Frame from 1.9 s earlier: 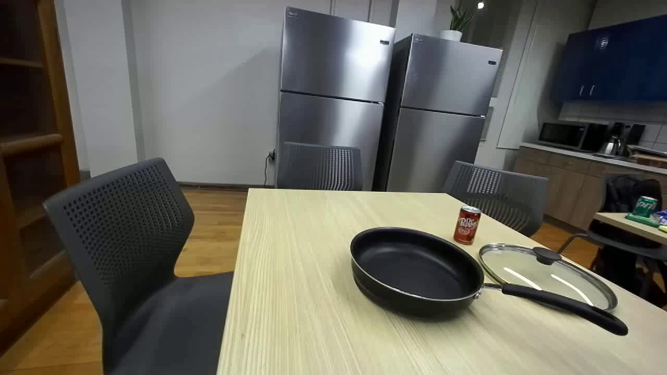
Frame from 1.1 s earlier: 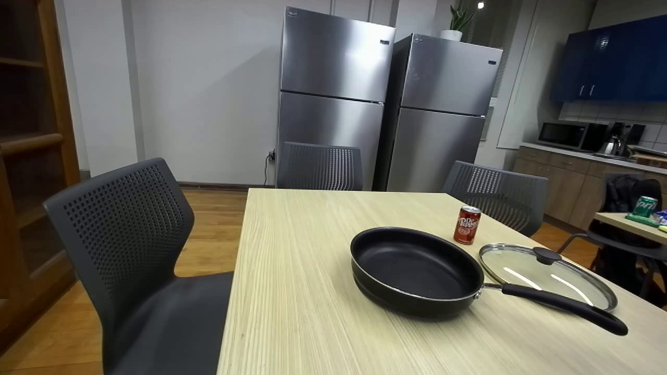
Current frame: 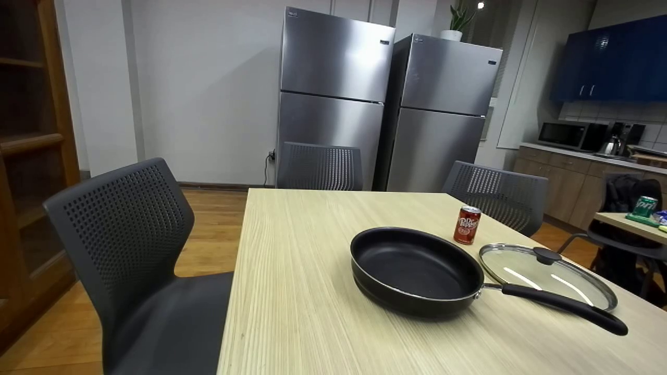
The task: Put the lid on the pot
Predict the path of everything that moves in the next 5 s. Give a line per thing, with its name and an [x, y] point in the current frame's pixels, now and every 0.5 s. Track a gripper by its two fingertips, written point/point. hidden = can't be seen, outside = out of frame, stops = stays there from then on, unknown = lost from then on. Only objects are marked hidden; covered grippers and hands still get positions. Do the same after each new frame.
gripper: outside outside outside/[640, 86] outside/[616, 125] outside/[599, 146] outside/[597, 145] [637, 162]/[575, 154] [627, 180]/[569, 171] [610, 198]/[557, 186] [597, 219]/[548, 206] [582, 235]/[537, 221]

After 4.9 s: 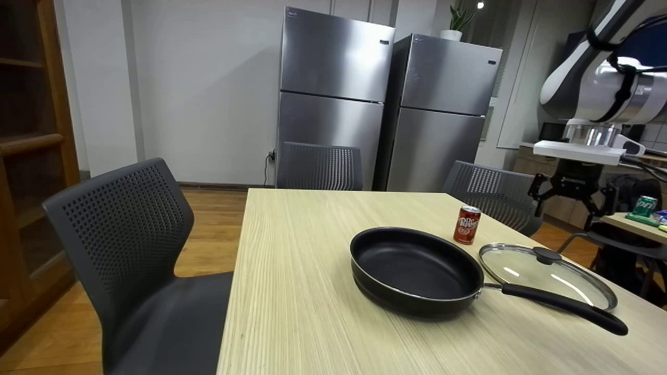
glass lid with black knob: [546, 275] [546, 275] [546, 275] [546, 275] [546, 275] [544, 274] [547, 275] [551, 273] [555, 265] [555, 254] [544, 243]
gripper: [585, 231]/[539, 218] [574, 242]/[531, 229] [563, 252]/[524, 239] [562, 257]/[523, 244] [567, 266]/[527, 253] [561, 266]/[530, 255] [560, 265]/[533, 257] [566, 266]/[539, 257] [572, 256]/[545, 246] [572, 243]/[544, 233] [562, 231]/[533, 221]

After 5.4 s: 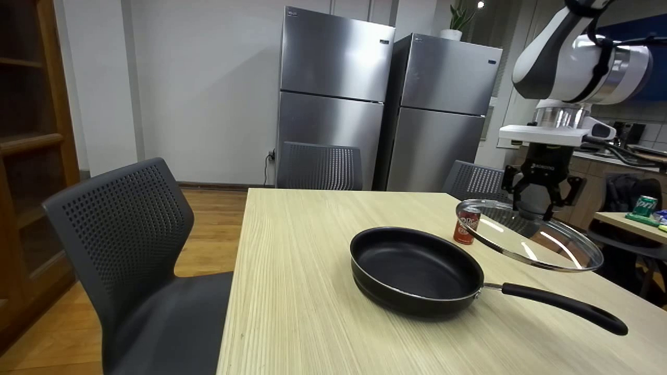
glass lid with black knob: [528, 234] [505, 236] [475, 237] [457, 238] [439, 238] [428, 245] [418, 249] [411, 252] [414, 254] stops
gripper: [546, 222]/[517, 214] [520, 220]/[490, 214] [492, 220]/[462, 215] [471, 216]/[443, 211] [454, 220]/[426, 216] [442, 227]/[415, 224] [428, 235]/[401, 232] [427, 234]/[401, 231] [432, 233]/[406, 230] [436, 233]/[408, 230] [448, 229]/[407, 225]

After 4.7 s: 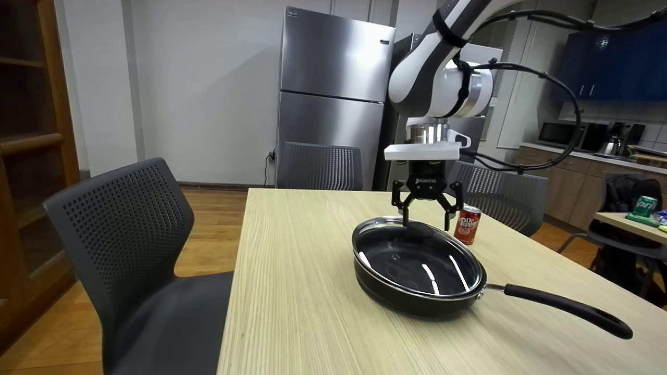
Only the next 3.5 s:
gripper: [445, 230]/[407, 227] [449, 229]/[408, 226] [450, 228]/[409, 226] [456, 219]/[413, 216] [473, 213]/[428, 210] [490, 213]/[443, 209] stops

